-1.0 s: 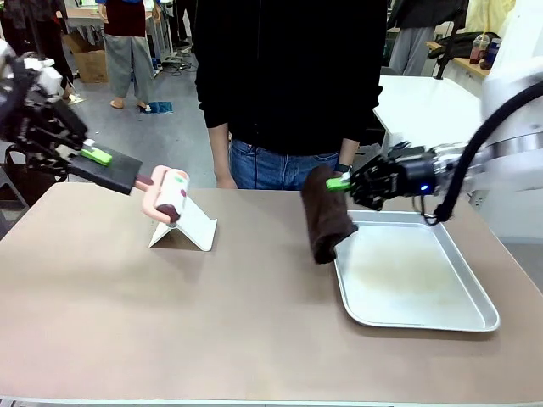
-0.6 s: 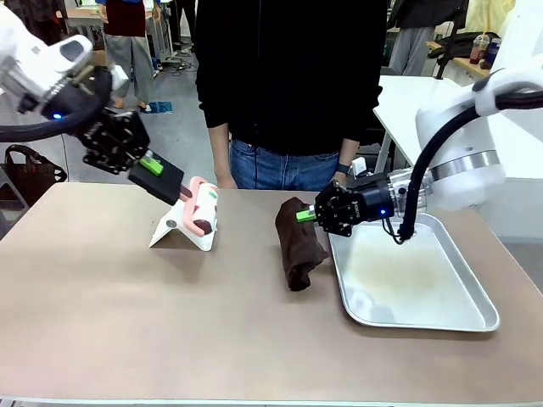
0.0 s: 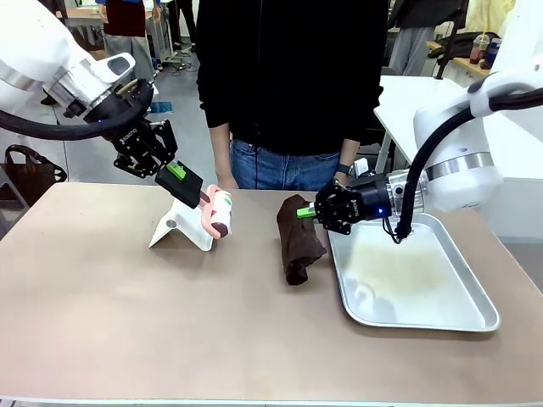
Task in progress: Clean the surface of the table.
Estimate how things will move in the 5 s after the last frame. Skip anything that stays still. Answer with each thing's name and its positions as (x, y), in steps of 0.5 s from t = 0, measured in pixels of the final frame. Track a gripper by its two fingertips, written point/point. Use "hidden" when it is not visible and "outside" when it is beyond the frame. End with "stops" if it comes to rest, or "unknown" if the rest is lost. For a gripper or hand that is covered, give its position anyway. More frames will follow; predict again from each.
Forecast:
pink lint roller with black handle: (197, 199) (189, 209) (191, 211) stops
brown folded cloth: (299, 239) (298, 240) (294, 245) (293, 246) (293, 247) (294, 248) stops
robot's left gripper: (184, 179)/(176, 184) (178, 185)/(170, 190) (181, 189)/(173, 192) (182, 193)/(174, 197) (184, 194)/(176, 197) (193, 188)/(161, 201) (186, 187)/(155, 198) (161, 178)/(125, 190) (131, 174)/(96, 191) (99, 200)/(77, 227) (86, 172)/(80, 209)
robot's right gripper: (299, 218)/(298, 215) (297, 219)/(296, 217) (295, 226)/(293, 223) (295, 229)/(293, 226) (294, 231)/(292, 228) (304, 240)/(288, 218) (306, 241)/(288, 217) (314, 241)/(292, 214) (338, 232)/(322, 198) (365, 236)/(364, 195) (376, 236)/(381, 193)

